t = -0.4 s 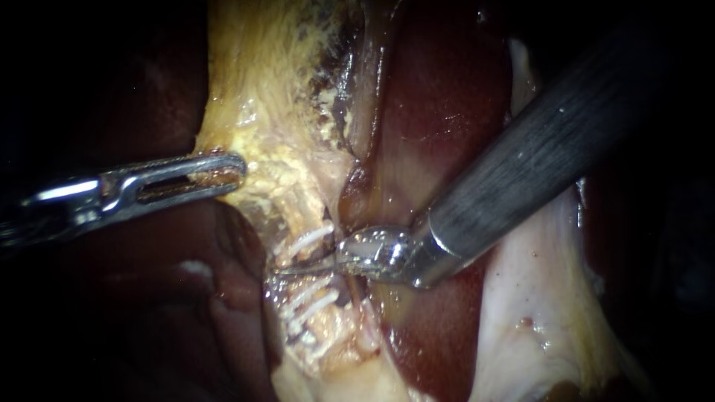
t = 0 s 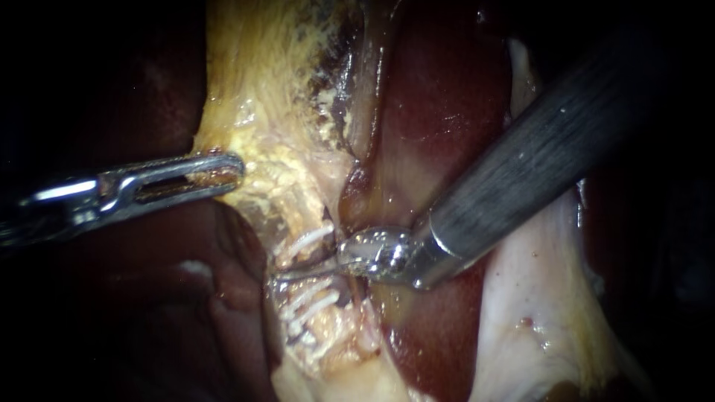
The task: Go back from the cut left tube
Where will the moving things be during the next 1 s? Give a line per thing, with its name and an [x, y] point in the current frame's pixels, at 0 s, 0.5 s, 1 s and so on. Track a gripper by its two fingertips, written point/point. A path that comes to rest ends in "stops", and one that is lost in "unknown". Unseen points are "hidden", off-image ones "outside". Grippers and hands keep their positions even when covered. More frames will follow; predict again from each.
right gripper: [274, 274]/[274, 278] [286, 266]/[284, 300] [342, 262]/[361, 315]

